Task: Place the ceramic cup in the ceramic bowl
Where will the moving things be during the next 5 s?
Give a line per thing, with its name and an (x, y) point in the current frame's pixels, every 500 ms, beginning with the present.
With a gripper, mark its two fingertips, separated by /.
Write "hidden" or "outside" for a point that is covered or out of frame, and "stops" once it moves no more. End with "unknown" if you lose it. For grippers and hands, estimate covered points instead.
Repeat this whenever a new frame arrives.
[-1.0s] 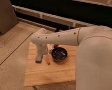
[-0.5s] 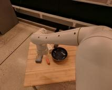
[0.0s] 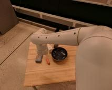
robot's right gripper: (39, 59)/(50, 58) (39, 59)/(50, 58) (39, 59)/(50, 58) (38, 53)/(49, 52) (35, 48)/(46, 44) (35, 46)/(46, 43) (38, 37)/(47, 35) (40, 37)/(48, 35) (37, 38)/(45, 35) (39, 40)/(47, 38) (37, 42)/(45, 40)

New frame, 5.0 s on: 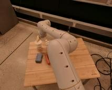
white ceramic cup: (39, 44) (39, 45) (40, 42) (40, 35) (45, 34) (55, 43) (61, 47) (59, 47) (58, 50) (59, 51) (59, 51)
robot's right gripper: (37, 42)/(45, 40) (42, 45)/(45, 44) (43, 42)/(44, 42) (42, 32)/(43, 32) (49, 33)/(50, 33) (62, 45)/(63, 45) (66, 47)/(67, 47) (62, 47)/(63, 47) (62, 49)/(63, 50) (61, 50)/(63, 51) (58, 50)/(66, 51)

